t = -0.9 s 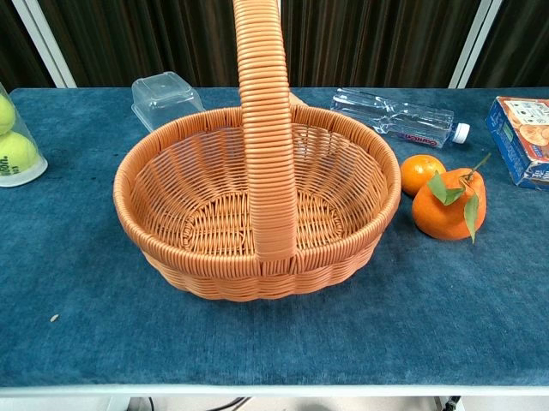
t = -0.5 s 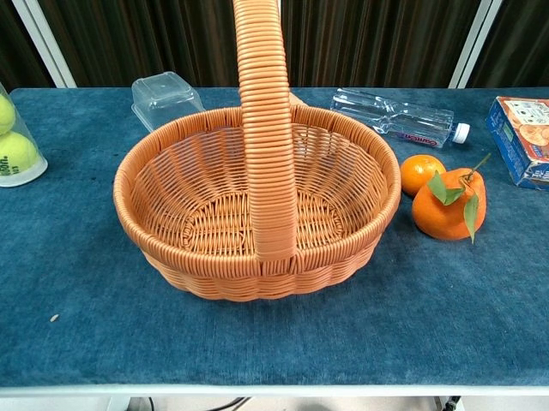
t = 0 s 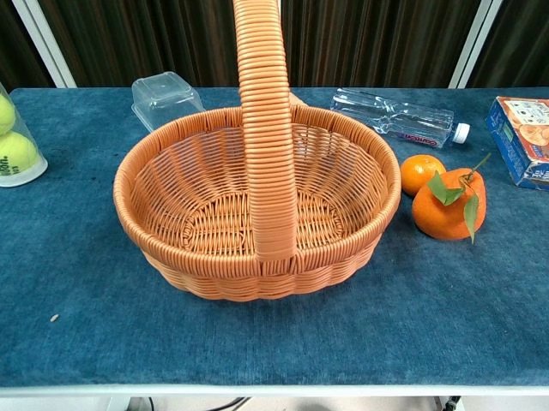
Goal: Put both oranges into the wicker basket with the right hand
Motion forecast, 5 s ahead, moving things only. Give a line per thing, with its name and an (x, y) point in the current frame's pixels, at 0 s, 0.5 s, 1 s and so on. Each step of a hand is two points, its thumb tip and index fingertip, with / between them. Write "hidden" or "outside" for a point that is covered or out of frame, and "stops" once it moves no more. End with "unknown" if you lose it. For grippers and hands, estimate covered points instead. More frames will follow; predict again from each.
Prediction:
large orange with leaves: (449, 205) (449, 205) (449, 205) (447, 203) (462, 172) (477, 102) (365, 115) (243, 173) (212, 200) (192, 210) (189, 210)
right robot hand: outside (516, 127)/(521, 39) (487, 208)/(469, 116) (468, 234)/(446, 159) (482, 203)/(461, 138) (503, 139)/(476, 60) (396, 147)/(366, 64) (277, 197)/(243, 129) (236, 222)/(207, 155) (253, 218)/(212, 138) (363, 154)/(326, 54)

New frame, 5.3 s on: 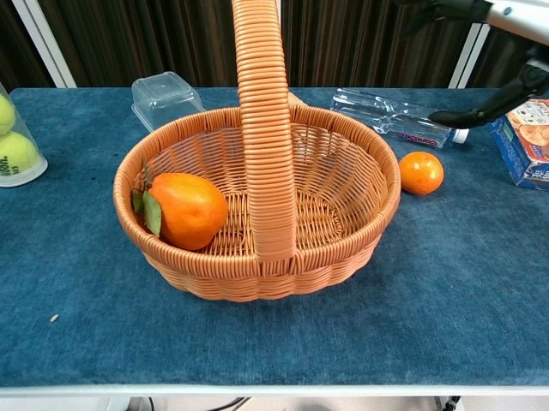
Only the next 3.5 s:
small orange: (420, 173) (420, 173) (420, 171) (412, 150) (378, 76) (297, 155) (295, 182) (305, 190)
right robot hand: (430, 116)/(395, 3) (441, 169)/(413, 94) (423, 197)/(394, 141) (412, 173)/(389, 135) (382, 107)/(351, 50) (302, 182)/(272, 128) (305, 192)/(270, 134) (326, 179)/(278, 107)

